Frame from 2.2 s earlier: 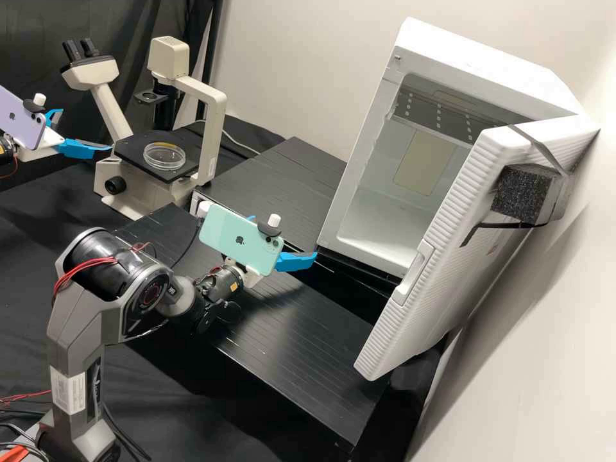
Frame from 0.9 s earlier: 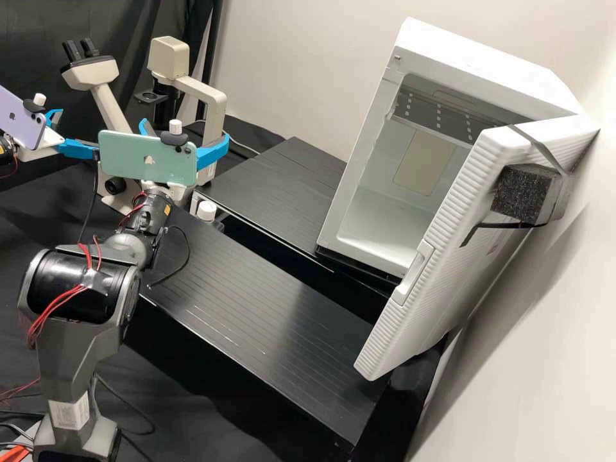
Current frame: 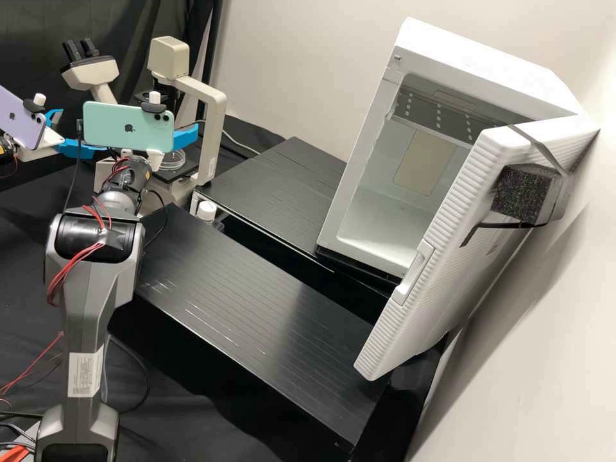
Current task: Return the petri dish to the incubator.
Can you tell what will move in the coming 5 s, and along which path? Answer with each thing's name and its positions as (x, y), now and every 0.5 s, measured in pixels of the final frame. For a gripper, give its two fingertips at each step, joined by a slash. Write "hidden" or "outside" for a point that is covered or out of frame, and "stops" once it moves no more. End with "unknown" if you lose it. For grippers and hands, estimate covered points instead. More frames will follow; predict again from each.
robot's right gripper: (196, 130)/(122, 117) (193, 148)/(124, 136) (196, 169)/(132, 147) (200, 155)/(136, 136) (202, 154)/(139, 135) (203, 154)/(142, 134) (201, 163)/(141, 143) (201, 157)/(141, 139) (196, 164)/(137, 137) (195, 164)/(136, 138) (197, 168)/(139, 145)

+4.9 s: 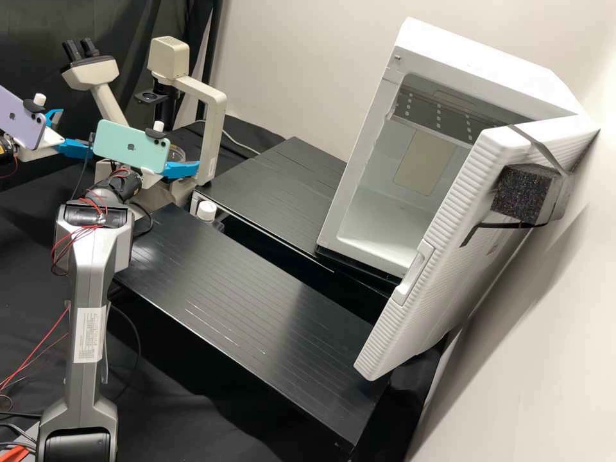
clear petri dish: (165, 156) (165, 156) (167, 156) (170, 157) (169, 157) (171, 159) (195, 169) (246, 194) (302, 219) (346, 231) (371, 241)
robot's right gripper: (197, 168)/(139, 145) (194, 166)/(145, 147) (195, 167)/(146, 148) (195, 169)/(147, 150) (196, 169)/(147, 151) (197, 163)/(145, 144) (217, 173)/(164, 154) (270, 204)/(222, 175) (326, 242)/(287, 204) (368, 245)/(333, 204) (389, 266)/(357, 224)

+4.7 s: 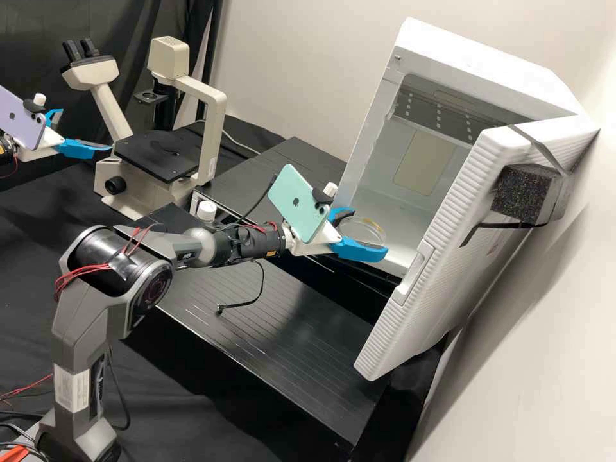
clear petri dish: (362, 235) (378, 245) (393, 256) (403, 245) (409, 236) (409, 241) (409, 245) hidden hidden (404, 235) (404, 235)
robot's right gripper: (380, 252)/(347, 211) (403, 274)/(372, 233) (424, 280)/(394, 238) (423, 268)/(394, 226) (426, 268)/(399, 225) (423, 276)/(391, 237) (435, 273)/(398, 232) (438, 264)/(400, 222) (426, 251)/(386, 214) (423, 251)/(382, 215) (428, 258)/(380, 213)

